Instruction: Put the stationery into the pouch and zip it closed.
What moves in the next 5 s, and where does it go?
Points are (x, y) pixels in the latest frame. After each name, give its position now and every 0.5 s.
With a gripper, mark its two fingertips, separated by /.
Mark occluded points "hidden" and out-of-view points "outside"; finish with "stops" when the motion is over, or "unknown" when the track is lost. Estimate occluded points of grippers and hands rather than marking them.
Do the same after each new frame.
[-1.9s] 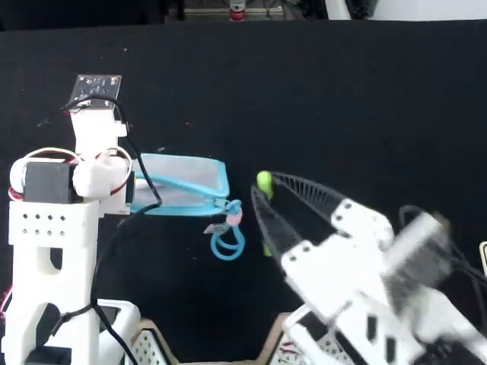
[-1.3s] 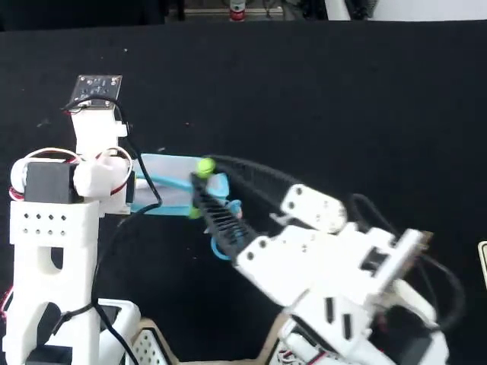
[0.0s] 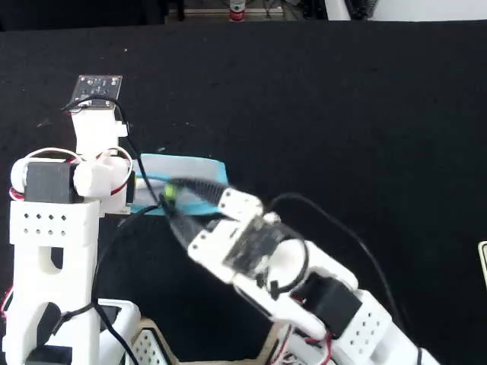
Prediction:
right gripper: (161, 196)/(171, 181) (180, 221)/(192, 190) (220, 231)/(235, 204) (227, 236)/(244, 208) (223, 231)/(241, 199) (218, 223)/(235, 197) (223, 226)/(236, 210) (224, 223)/(233, 208) (217, 217)/(228, 202) (224, 208)/(234, 193) (226, 205)/(236, 189)

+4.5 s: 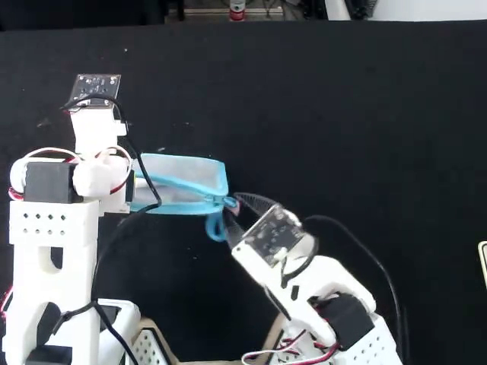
blue mesh zipper pouch: (174, 185) (174, 185) (174, 185) (174, 185) (174, 185) (175, 185) (175, 182) (175, 176) (170, 164) (166, 160) (159, 164)
left gripper: (119, 173)/(127, 174) (119, 173)/(127, 174) (119, 173)/(127, 174) (119, 173)/(127, 174) (119, 173)/(127, 174) (119, 173)/(127, 174) (120, 170)/(128, 172) (123, 162)/(130, 163) (124, 145)/(133, 147) (110, 131)/(131, 130) (71, 147)/(117, 144)
right gripper: (224, 208)/(234, 193) (226, 205)/(236, 189) (227, 208)/(234, 197) (227, 207)/(237, 192) (227, 206)/(240, 188) (227, 203)/(238, 189) (228, 198)/(236, 190) (227, 187)/(237, 180) (222, 160)/(230, 151) (216, 146)/(225, 137) (208, 134)/(217, 125)

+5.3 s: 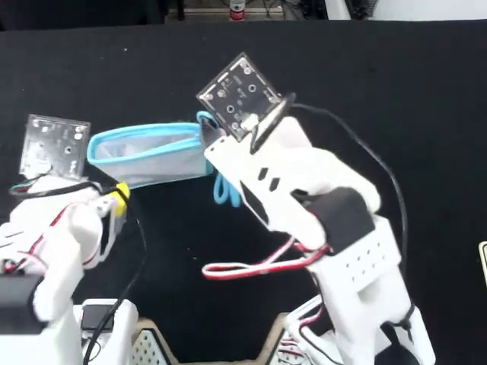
blue mesh zipper pouch: (152, 154) (164, 148) (152, 137) (146, 136) (141, 139) (135, 141) (136, 142) (135, 134) (137, 132) (139, 132) (139, 137)
left gripper: (79, 182)/(124, 183) (93, 144)/(133, 141) (96, 132)/(129, 128) (106, 143)/(142, 143) (118, 161)/(159, 165) (130, 179)/(176, 186) (132, 177)/(180, 186) (131, 163)/(177, 171) (144, 162)/(177, 172) (155, 165)/(178, 175) (151, 173)/(190, 194)
right gripper: (202, 122)/(212, 115) (212, 148)/(221, 138) (178, 165)/(187, 155) (172, 166)/(181, 156) (173, 163)/(182, 154) (174, 160)/(183, 152) stops

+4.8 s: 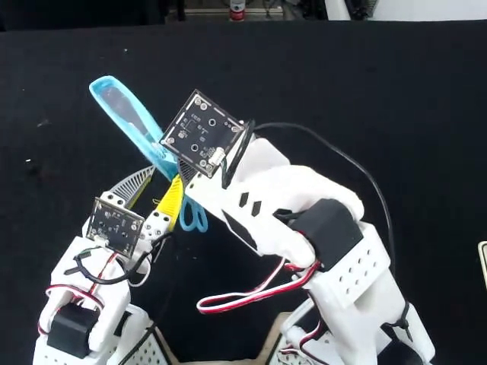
blue mesh zipper pouch: (139, 132) (137, 135) (139, 133) (170, 128) (181, 125) (177, 132) (177, 130) (177, 128) (173, 125) stops
left gripper: (155, 165)/(179, 175) (141, 161)/(183, 175) (142, 156)/(181, 170) (158, 162)/(179, 172) (160, 168)/(171, 172) (154, 173)/(165, 176) (154, 168)/(170, 176) (156, 165)/(174, 176) (159, 166)/(178, 175) stops
right gripper: (177, 159)/(186, 151) (178, 160)/(187, 152) (179, 161)/(187, 153) (179, 162)/(187, 153) (181, 167)/(189, 157) (182, 184)/(190, 169) (182, 184)/(192, 171) (172, 193)/(185, 178) (176, 194)/(189, 176) (179, 186)/(199, 159) (175, 177)/(200, 144)

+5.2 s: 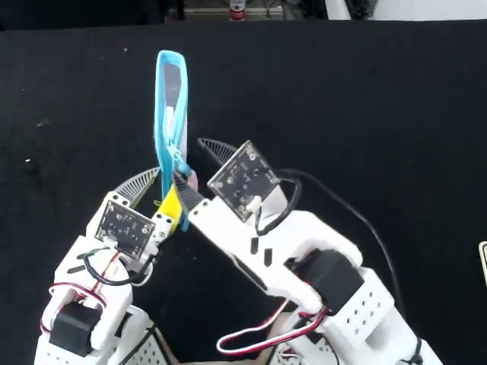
blue mesh zipper pouch: (171, 124) (171, 124) (172, 124) (172, 125) (173, 125) (178, 126) (186, 131) (196, 130) (186, 126) (159, 139) (156, 140)
left gripper: (161, 167)/(179, 176) (161, 167)/(179, 176) (161, 168)/(179, 176) (161, 168)/(179, 177) (161, 169)/(179, 177) (161, 169)/(175, 176) (161, 171)/(168, 176) (161, 188)/(165, 191) (160, 184)/(171, 189) (162, 178)/(185, 189) (177, 186)/(198, 203)
right gripper: (174, 172)/(199, 139) (176, 169)/(193, 146) (176, 166)/(192, 145) (177, 164)/(192, 145) (177, 162)/(189, 148) (181, 155)/(189, 146) (196, 139)/(204, 129) (214, 121)/(222, 113) (208, 119)/(218, 111) (173, 150)/(182, 141) (171, 157)/(179, 145)

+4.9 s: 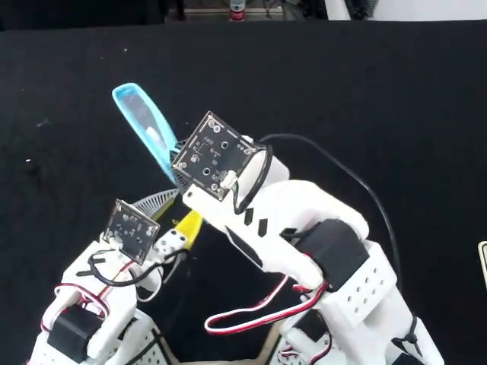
blue mesh zipper pouch: (155, 141) (159, 133) (168, 135) (170, 136) (173, 132) (181, 129) (187, 128) (186, 129) (185, 131) (186, 140) (186, 151)
left gripper: (179, 189)/(202, 206) (167, 170)/(185, 189) (150, 173)/(174, 180) (155, 184)/(180, 192) (164, 176)/(186, 190) (169, 167)/(183, 179) (168, 167)/(179, 173) (167, 170)/(178, 175) (165, 172)/(177, 176) (163, 180)/(173, 186) (160, 190)/(168, 197)
right gripper: (171, 155)/(179, 144) (169, 163)/(178, 150) (177, 161)/(185, 149) (178, 161)/(185, 149) (179, 161)/(186, 149) (179, 161)/(186, 149) (178, 162)/(186, 149) (178, 162)/(185, 150) (177, 163)/(184, 151) (192, 140)/(200, 129) (212, 111)/(220, 102)

